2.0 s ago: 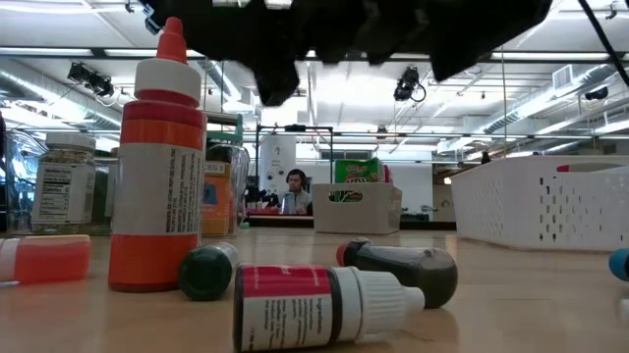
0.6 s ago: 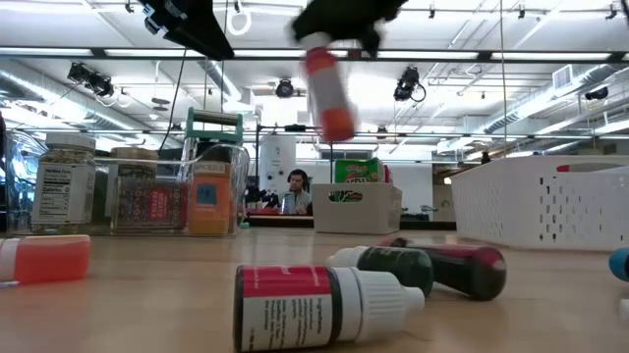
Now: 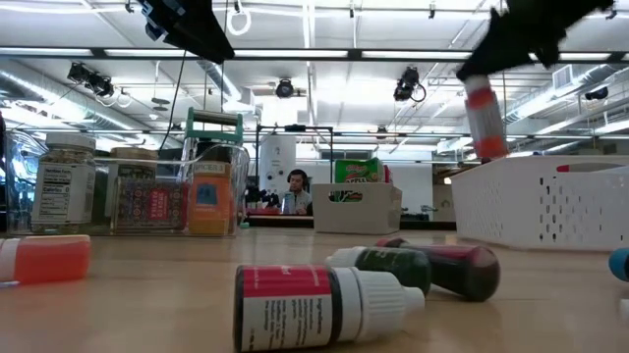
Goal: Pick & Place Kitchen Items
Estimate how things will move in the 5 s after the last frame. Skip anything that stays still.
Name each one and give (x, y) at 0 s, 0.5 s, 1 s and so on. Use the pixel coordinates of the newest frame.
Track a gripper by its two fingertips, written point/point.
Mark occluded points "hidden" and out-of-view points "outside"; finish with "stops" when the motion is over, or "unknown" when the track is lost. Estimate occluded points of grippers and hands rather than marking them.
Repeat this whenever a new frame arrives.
orange squeeze bottle: (485, 115) (511, 176) (512, 194) stops
robot's left gripper: (223, 62)/(233, 57) (223, 62)/(233, 56) (223, 62)/(233, 56) (229, 55)/(239, 49) (230, 55)/(239, 50) (237, 56)/(239, 39) (245, 48)/(252, 24) (19, 93)/(29, 72) outside outside outside
robot's right gripper: (457, 75)/(460, 76) (487, 132)/(489, 131) (491, 153)/(494, 153) (480, 152)/(491, 150) (432, 70)/(442, 74) (409, 52)/(412, 60) (399, 39)/(403, 45) (394, 25)/(398, 27) stops

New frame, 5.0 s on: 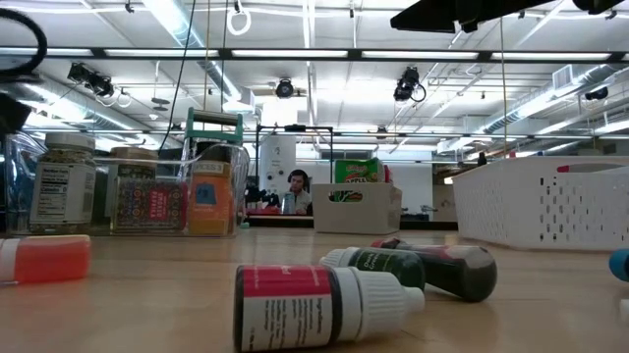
small dark bottle with pale label: hidden hidden hidden hidden hidden hidden hidden hidden hidden (16, 206) (74, 147)
robot's left gripper: outside outside outside outside outside outside outside outside outside outside/(10, 213) (78, 154)/(84, 148)

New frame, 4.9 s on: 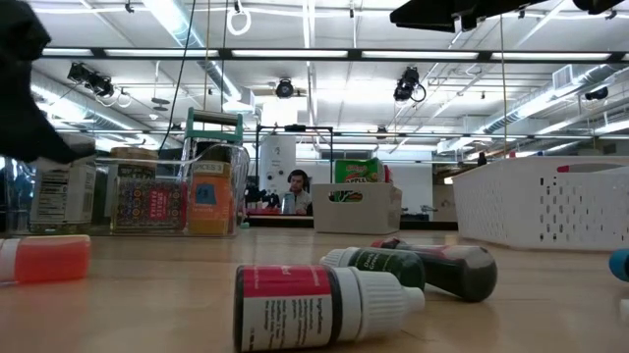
small dark bottle with pale label: (61, 157) (146, 109) (250, 62) (307, 26) hidden hidden hidden hidden hidden hidden hidden
robot's left gripper: (64, 163)/(70, 158) (143, 118)/(150, 113) (252, 70)/(260, 63) (330, 1)/outside outside outside outside outside stops
robot's right gripper: (390, 18)/(395, 22) (390, 18)/(395, 22) (388, 10)/(392, 17) outside outside outside outside outside outside outside outside

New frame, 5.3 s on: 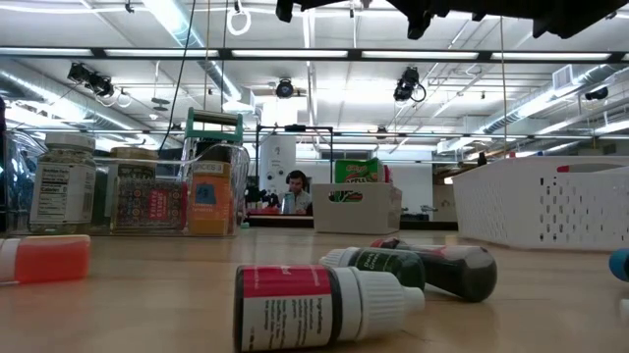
dark tube with blue cap: (621, 265) (621, 265) (621, 265) (621, 265) (621, 265) (621, 265) (621, 265) (622, 267) (623, 270) (590, 223) (549, 163)
robot's left gripper: outside (330, 26)/(346, 21) (316, 62)/(330, 58) (319, 65)/(331, 59) (326, 64)/(336, 55) (328, 63)/(336, 56) (327, 72)/(337, 65) (330, 72)/(339, 63) (331, 72)/(338, 64) (279, 23)/(287, 16) (227, 13)/(231, 4)
robot's right gripper: outside (407, 30)/(405, 38) (502, 163)/(503, 167) (500, 165)/(499, 170) (433, 71)/(424, 81) outside outside/(612, 127) outside/(604, 273) outside/(607, 285) (542, 144)/(514, 153) (519, 121)/(515, 124)

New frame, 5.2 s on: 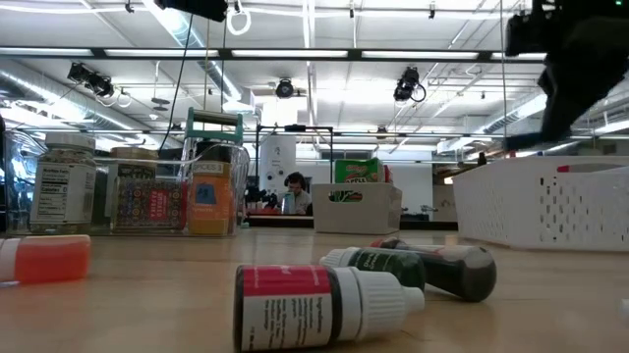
dark tube with red cap: (437, 268) (437, 268) (437, 268) (437, 268) (437, 268) (442, 264) (449, 259) (456, 255) (459, 253) (466, 201) hidden
robot's left gripper: (224, 20)/(227, 11) (219, 27)/(221, 18) stops
robot's right gripper: (546, 141)/(543, 141) (533, 159)/(532, 155) (410, 35)/(406, 53) (392, 131)/(382, 166) (392, 197)/(382, 222) (392, 198)/(392, 228) (373, 256)/(379, 273) (392, 291)/(392, 287) (399, 282)/(398, 279) (401, 203)/(401, 203) (455, 89)/(457, 90)

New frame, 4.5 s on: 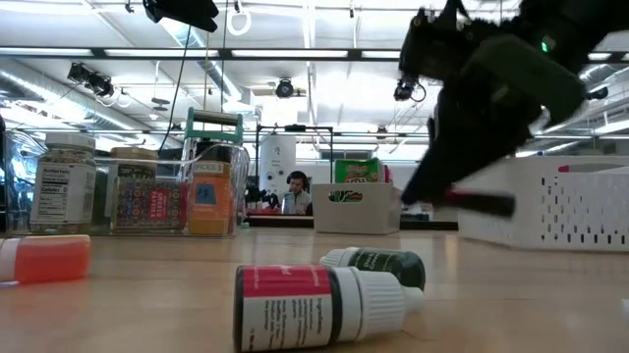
small white-capped dropper bottle: (625, 311) (625, 311) (625, 311) (625, 311) (625, 311) (625, 311) (625, 304) (564, 267) (532, 187) (540, 128) hidden
robot's right gripper: (401, 203)/(401, 203) (455, 89)/(457, 90) (507, 188)/(511, 187) (446, 92)/(446, 101) (485, 97)/(446, 132) outside/(582, 249) outside (569, 318)/(538, 306) (494, 127)/(492, 125) (549, 175)/(552, 172) (542, 194)/(545, 186)

